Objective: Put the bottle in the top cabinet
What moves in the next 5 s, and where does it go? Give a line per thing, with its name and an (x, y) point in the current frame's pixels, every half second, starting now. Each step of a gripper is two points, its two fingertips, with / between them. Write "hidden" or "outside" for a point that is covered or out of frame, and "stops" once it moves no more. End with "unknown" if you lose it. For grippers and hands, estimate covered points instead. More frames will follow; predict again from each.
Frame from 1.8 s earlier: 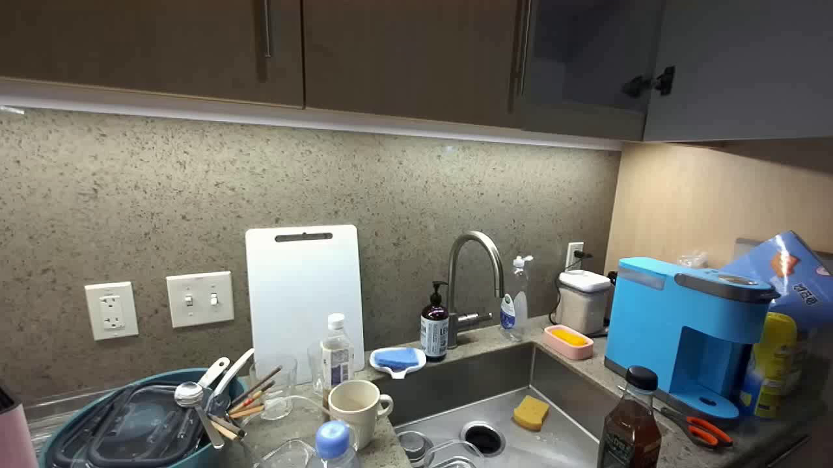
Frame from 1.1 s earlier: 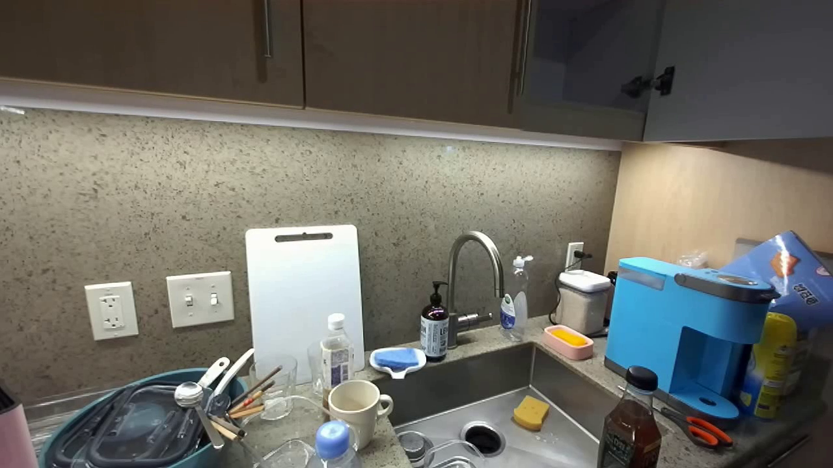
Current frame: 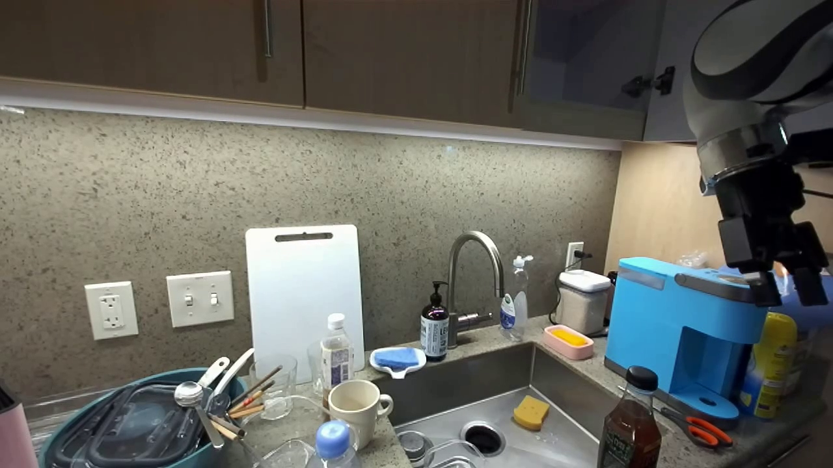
gripper: (816, 306)/(772, 308) (732, 309)/(692, 313) (727, 312)/(688, 317) (689, 349)/(656, 363) (679, 355)/(646, 372) (678, 367)/(641, 380) (681, 368)/(642, 382) (684, 379)/(652, 394) (697, 395)/(682, 408) (702, 391)/(683, 407) (671, 392)/(649, 407)

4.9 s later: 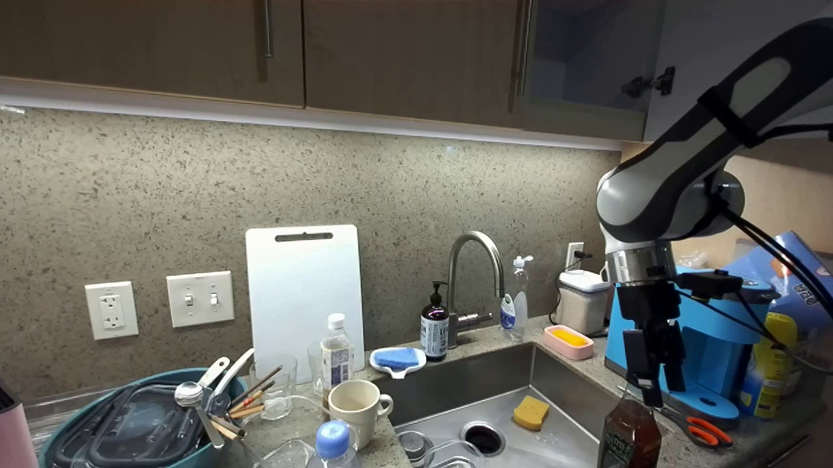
bottle of brown tea with black cap: (631, 436) (627, 437) (623, 438) (618, 438) (617, 422) (617, 402) (591, 371) (563, 339) (541, 296) (531, 253) (541, 203)
gripper: (677, 391)/(655, 406) (646, 393)/(623, 408) (644, 395)/(623, 409) (640, 404)/(630, 411) (640, 402)/(630, 409) (653, 363)/(641, 366) (656, 376)/(643, 379) (620, 340)/(607, 343) (579, 254)/(565, 252) (577, 248)/(563, 246) (591, 165)/(576, 159)

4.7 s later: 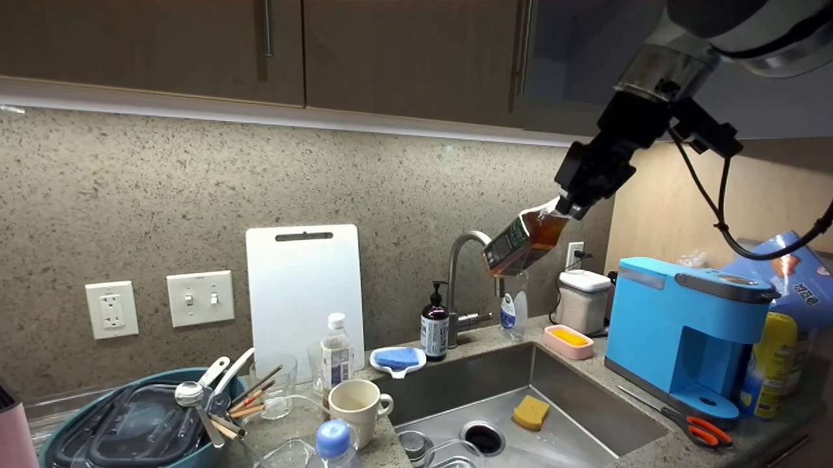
bottle of brown tea with black cap: (528, 237) (552, 174) (575, 111) (586, 85) (604, 62) (608, 62) (603, 69) (599, 71) (595, 73) (591, 77) (590, 78)
gripper: (573, 218)/(559, 215) (616, 117)/(600, 108) (635, 68)/(619, 57) (629, 76)/(613, 65) (646, 41)/(629, 27) (645, 55)/(628, 42) (641, 62)/(624, 49) (630, 65)/(614, 54) (624, 69)/(608, 58) (614, 76)/(597, 66) (612, 77)/(596, 68)

